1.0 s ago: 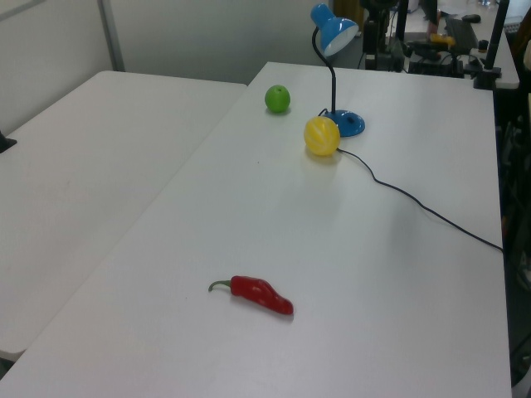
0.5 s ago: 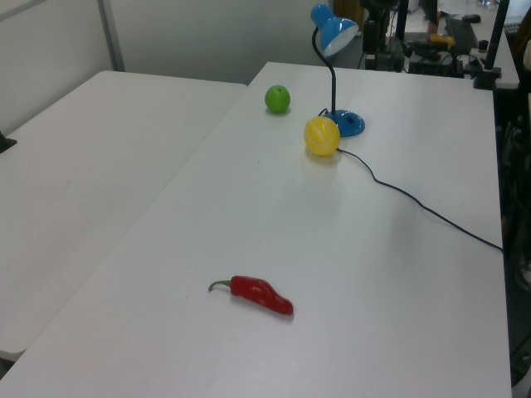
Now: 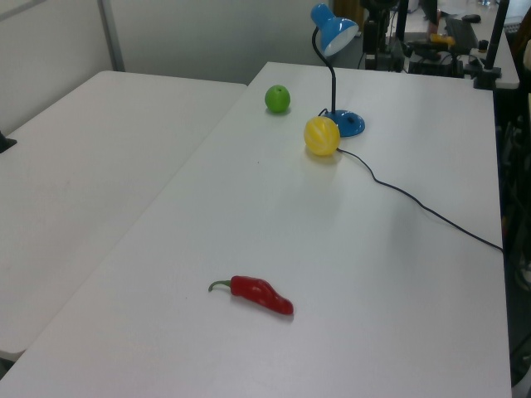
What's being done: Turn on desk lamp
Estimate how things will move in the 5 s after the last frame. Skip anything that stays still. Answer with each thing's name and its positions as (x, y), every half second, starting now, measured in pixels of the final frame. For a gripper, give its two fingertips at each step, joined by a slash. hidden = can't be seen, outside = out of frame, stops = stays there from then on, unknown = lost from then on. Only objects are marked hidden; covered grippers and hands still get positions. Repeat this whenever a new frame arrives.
gripper: (379, 52)/(371, 69) (377, 61)/(373, 70) (375, 66)/(375, 67) (374, 72)/(374, 72) (370, 93)/(370, 94) (369, 108)/(369, 109) (365, 115)/(365, 116) (361, 115)/(361, 115) (358, 113)/(358, 113) (351, 113)/(351, 114) (352, 115)/(352, 115)

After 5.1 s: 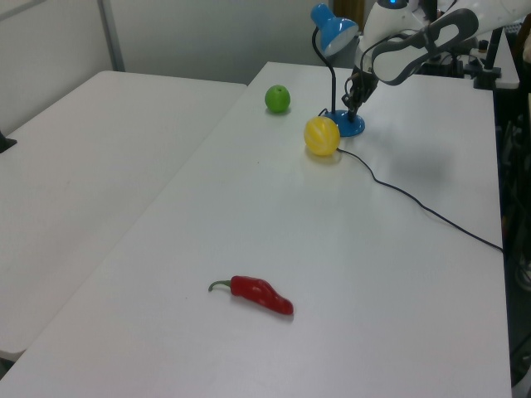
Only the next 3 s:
gripper: (352, 115)/(352, 115) (351, 116)/(351, 116) (350, 116)/(349, 116) (349, 115)/(348, 115) (354, 116)/(354, 116) (365, 99)/(364, 99) (376, 82)/(376, 83)

